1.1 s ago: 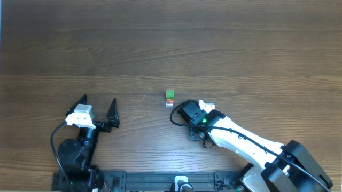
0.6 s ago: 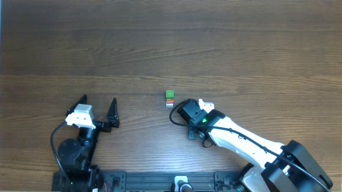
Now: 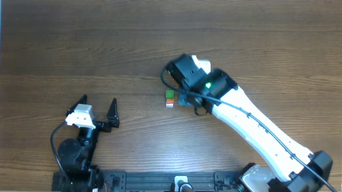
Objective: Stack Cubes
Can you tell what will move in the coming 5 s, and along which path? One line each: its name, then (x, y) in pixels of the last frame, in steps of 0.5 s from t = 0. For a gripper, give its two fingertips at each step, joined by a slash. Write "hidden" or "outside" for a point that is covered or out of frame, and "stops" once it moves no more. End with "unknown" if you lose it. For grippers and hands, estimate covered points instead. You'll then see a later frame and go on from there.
robot's right gripper: (192, 96)/(197, 96) (173, 83)/(178, 83) (170, 87)/(174, 87) (169, 89)/(173, 89) (167, 87)/(171, 87) (167, 88)/(171, 88) (168, 90)/(172, 90) (166, 90)/(173, 90) (158, 92)/(183, 91) (167, 73)/(197, 70) (263, 87)/(300, 94)

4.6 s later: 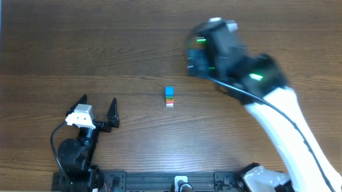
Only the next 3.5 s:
robot's right gripper: (186, 61)/(219, 60) (268, 95)/(306, 102) (247, 108)/(281, 107) (231, 102)/(259, 99) (228, 101)/(256, 97) stops

